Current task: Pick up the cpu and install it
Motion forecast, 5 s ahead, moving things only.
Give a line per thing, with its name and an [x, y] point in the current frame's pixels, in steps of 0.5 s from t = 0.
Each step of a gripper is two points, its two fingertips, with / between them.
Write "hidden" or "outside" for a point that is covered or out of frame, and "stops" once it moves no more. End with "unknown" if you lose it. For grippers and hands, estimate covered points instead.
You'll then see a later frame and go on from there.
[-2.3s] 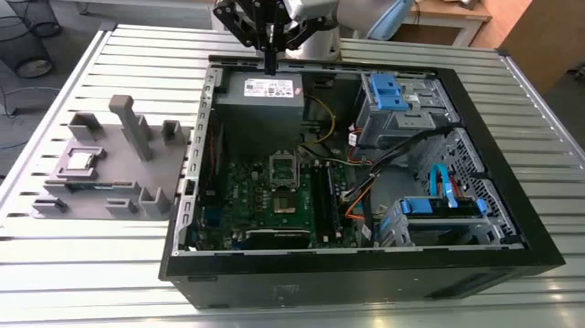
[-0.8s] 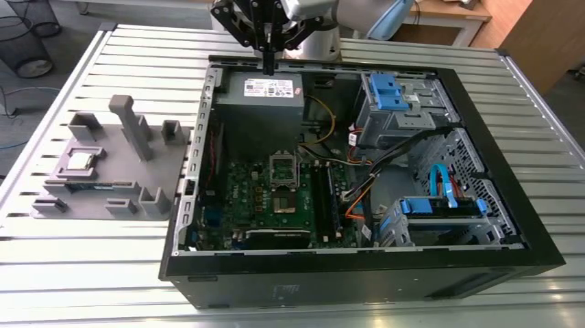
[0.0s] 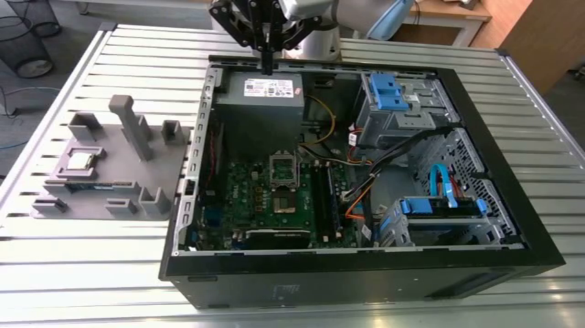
gripper: [269, 73]/[268, 73] [267, 73]/[267, 73] [265, 73]/[265, 73] [262, 73]/[261, 73] [258, 73]/[257, 73] [253, 73]/[253, 73] [249, 73]/[249, 73] [245, 73]/[244, 73] [240, 73]/[239, 73] [234, 72]/[234, 72] [229, 72]/[228, 72]

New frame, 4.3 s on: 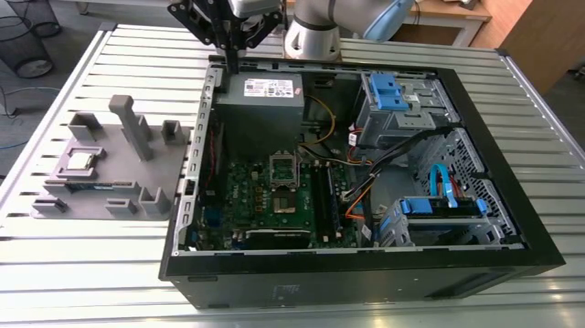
gripper: [236, 73]/[236, 73] [231, 72]/[230, 72] [226, 72]/[226, 72] [222, 72]/[221, 72] [217, 72]/[217, 72] [212, 72]/[211, 72] [206, 72]/[206, 72] [200, 72]/[199, 72] [193, 72]/[193, 72] [187, 71]/[186, 71] [180, 71]/[180, 71]

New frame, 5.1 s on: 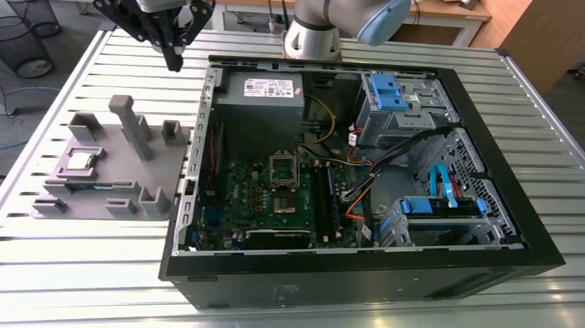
gripper: [179, 71]/[179, 71] [172, 71]/[172, 71] [165, 71]/[165, 71] [158, 71]/[158, 71] [150, 71]/[150, 71] [142, 70]/[142, 70] [134, 70]/[134, 70] [126, 70]/[125, 70] [117, 70]/[117, 70] [109, 70]/[108, 70] [100, 69]/[100, 69]

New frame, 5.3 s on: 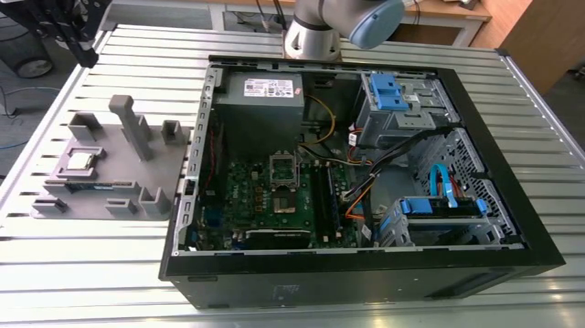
gripper: [95, 69]/[94, 69] [87, 69]/[86, 69] [79, 69]/[78, 69] [74, 69]/[73, 69] [73, 69]/[72, 69] [72, 69]/[71, 69] [70, 69]/[70, 69] [69, 69]/[68, 69] [66, 69]/[66, 69] [63, 69]/[62, 69] [59, 69]/[59, 69]

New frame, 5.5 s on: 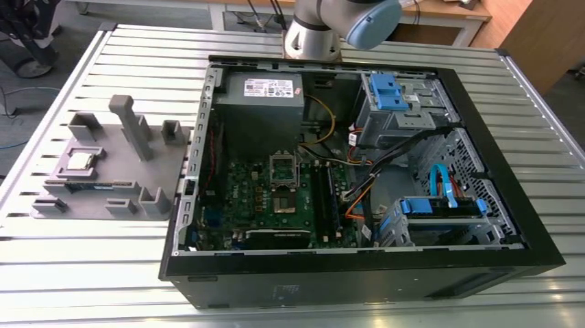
gripper: [56, 69]/[56, 69] [54, 69]/[54, 68] [51, 69]/[51, 68] [48, 69]/[47, 69] [47, 70]/[47, 70] [48, 73]/[47, 73] [48, 76]/[48, 76] [49, 79]/[49, 79] [50, 81]/[49, 81] stops

